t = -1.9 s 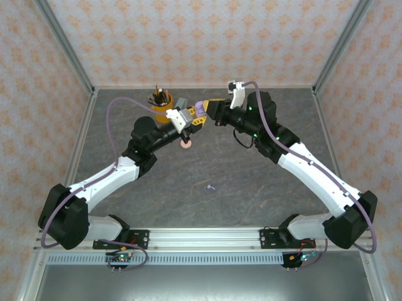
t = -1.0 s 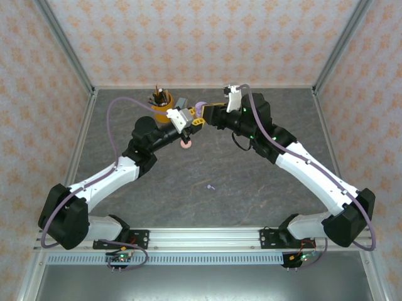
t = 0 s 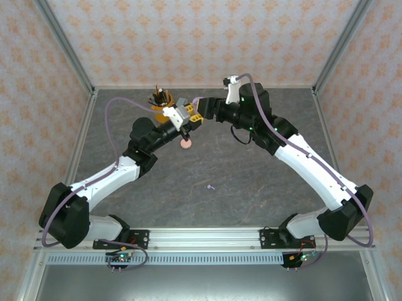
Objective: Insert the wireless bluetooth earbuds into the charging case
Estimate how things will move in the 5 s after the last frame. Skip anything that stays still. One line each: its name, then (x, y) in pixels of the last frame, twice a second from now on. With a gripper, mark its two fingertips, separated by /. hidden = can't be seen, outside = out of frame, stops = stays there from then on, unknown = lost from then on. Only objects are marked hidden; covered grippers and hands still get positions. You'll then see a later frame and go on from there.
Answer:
purple round charging case: (198, 105) (197, 107) (195, 108) (192, 109) (188, 111) stops
robot's left gripper: (202, 108)/(205, 112) (204, 112)/(207, 116) (200, 112)/(203, 115) (192, 112)/(195, 116) (189, 113)/(192, 116) stops
robot's right gripper: (198, 102)/(211, 102) (204, 91)/(219, 90) (222, 131)/(236, 133) (210, 176)/(222, 176) (203, 184)/(212, 184) (204, 187)/(211, 187) stops

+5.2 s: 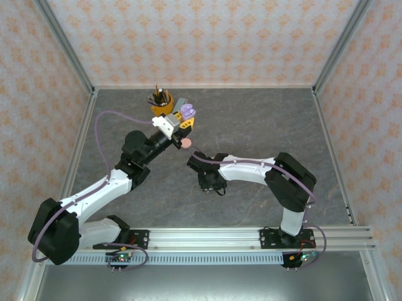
purple round charging case: (188, 112) (188, 112) (187, 112) (186, 112) (187, 113) (194, 117) (201, 120) stops
robot's left gripper: (189, 114)/(192, 117) (189, 114)/(192, 118) (188, 114)/(191, 117) (188, 114)/(191, 117) (188, 114)/(191, 117) (196, 121)/(199, 125) (203, 123)/(205, 127) stops
robot's right gripper: (208, 186)/(213, 186) (208, 187)/(212, 186) (211, 183)/(215, 182) (219, 169)/(222, 168) (230, 137)/(235, 136) (223, 115)/(227, 114) (209, 118)/(214, 116) (207, 118)/(211, 116) stops

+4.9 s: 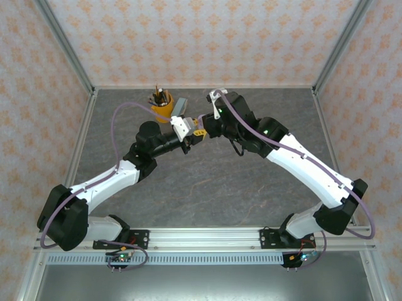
robot's right gripper: (206, 118)/(210, 117) (204, 119)/(208, 118) (206, 118)/(210, 116) (211, 116)/(215, 114) (211, 117)/(215, 115) (211, 117)/(215, 115) (209, 118)/(213, 117) (207, 119)/(211, 117) (203, 119)/(214, 115) (210, 107)/(227, 104) (218, 103)/(231, 103)

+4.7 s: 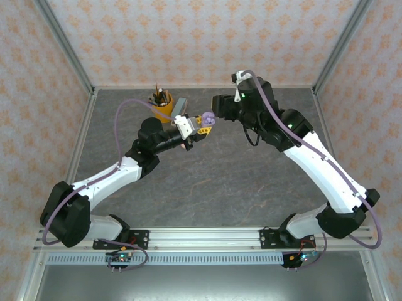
purple round charging case: (209, 119) (209, 119) (209, 119) (208, 119) (208, 119) (208, 119) (209, 119) (209, 119) (209, 124) (211, 123) (215, 132)
robot's left gripper: (208, 122)/(210, 126) (208, 121)/(211, 125) (208, 121)/(210, 126) (208, 121)/(210, 126) (208, 121)/(210, 126) (209, 122)/(211, 126) (209, 122)/(211, 126) (209, 122)/(211, 126) (210, 122)/(212, 127) (210, 123)/(213, 127) (217, 138)/(219, 139)
robot's right gripper: (217, 100)/(233, 99) (217, 109)/(229, 108) (218, 113)/(230, 113) (221, 112)/(232, 112) (214, 116)/(224, 116) (212, 117)/(222, 116) (220, 111)/(230, 110) (206, 100)/(215, 100) (215, 114)/(223, 114) (241, 117)/(250, 120) (242, 126)/(250, 129)

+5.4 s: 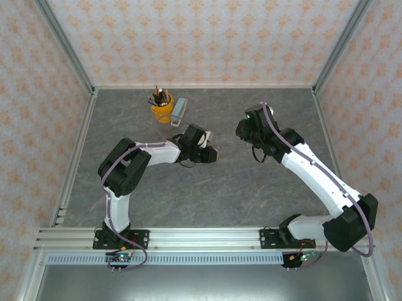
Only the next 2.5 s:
robot's left gripper: (213, 158)/(216, 158) (207, 158)/(221, 158) (169, 127)/(190, 127) (126, 128)/(151, 130) (119, 142)/(141, 142) (123, 142)/(145, 141)
robot's right gripper: (242, 127)/(250, 130) (240, 125)/(253, 130) (268, 118)/(292, 130) (288, 137)/(309, 148) (278, 137)/(299, 144) (274, 137)/(295, 143)

